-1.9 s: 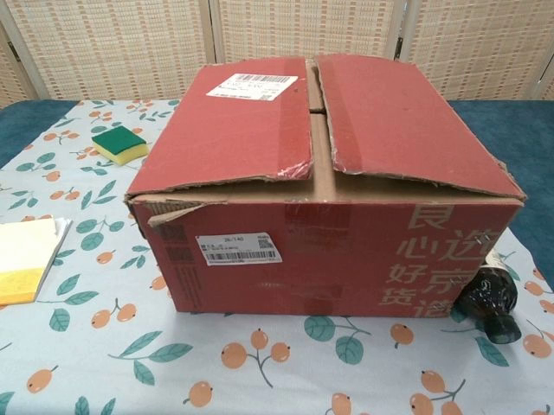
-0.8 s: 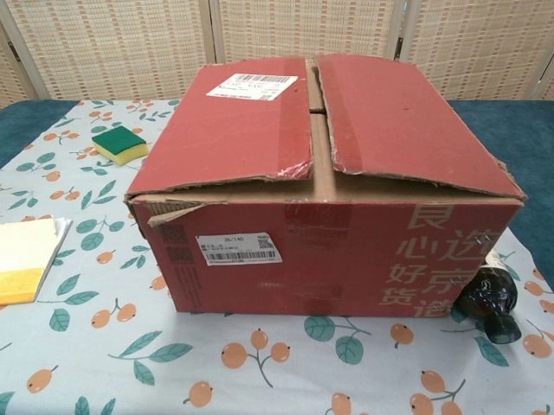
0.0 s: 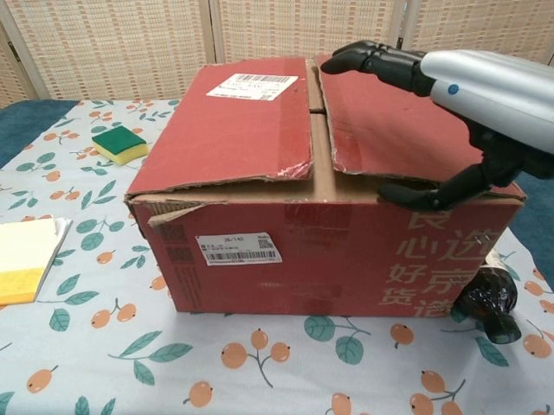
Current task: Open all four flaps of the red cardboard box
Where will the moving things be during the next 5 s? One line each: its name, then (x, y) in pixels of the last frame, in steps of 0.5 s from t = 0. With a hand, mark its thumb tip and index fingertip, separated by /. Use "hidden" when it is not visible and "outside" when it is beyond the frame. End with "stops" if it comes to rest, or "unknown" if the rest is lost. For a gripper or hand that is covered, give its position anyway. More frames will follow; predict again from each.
left robot hand: outside outside outside outside outside (43, 166)/(80, 106) (129, 179)/(154, 107) (197, 192)/(216, 111) (234, 188)/(252, 116) (257, 180)/(283, 124) (262, 176)/(299, 118)
right robot hand: (379, 191)/(322, 68) (383, 139)/(356, 14) outside outside outside outside outside outside outside outside outside

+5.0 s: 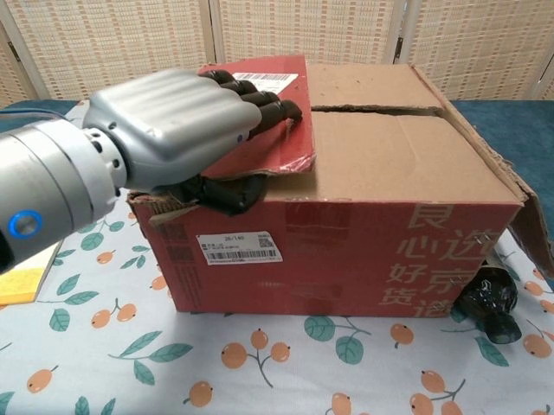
red cardboard box: (325, 189) (324, 188) (324, 188) (325, 184) (319, 182) (313, 177) (310, 180) (318, 188) stops
left robot hand: (262, 176)/(299, 118) (266, 178)/(292, 73) (258, 161)/(294, 40) (251, 123)/(281, 0) (217, 83)/(238, 0) (136, 32)/(147, 0) (20, 17)/(22, 0) outside outside outside outside
right robot hand: outside outside outside outside outside outside outside outside (477, 63)/(459, 0) (396, 105)/(366, 16) (372, 86)/(344, 6)

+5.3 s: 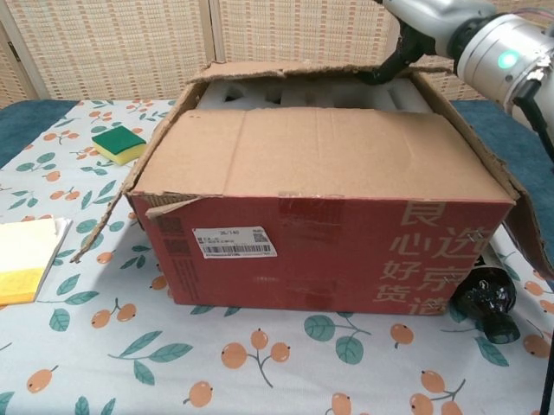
red cardboard box: (318, 188) (318, 176) (318, 176) (318, 176) (318, 188) (318, 188) (318, 188) (316, 189) (312, 193) (312, 191) (312, 186)
right robot hand: (357, 75)/(332, 0) (350, 15)/(331, 0) outside outside (389, 0)/(368, 0) (408, 13)/(387, 1) (428, 32)/(404, 11) (400, 65)/(377, 49) (401, 75)/(366, 56) (417, 46)/(372, 30) (427, 26)/(377, 11)

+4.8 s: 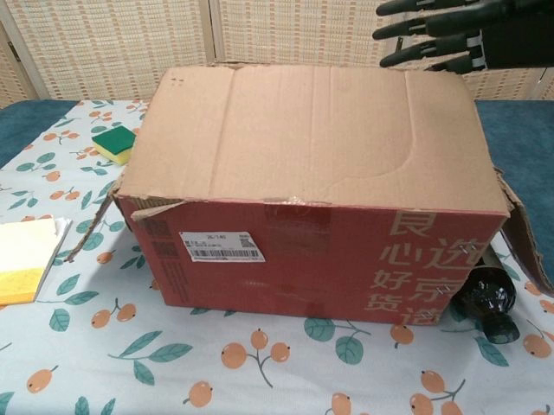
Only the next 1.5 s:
red cardboard box: (312, 190) (312, 179) (310, 176) (312, 215)
right robot hand: (427, 26)/(377, 11) outside outside (525, 124)/(455, 41)

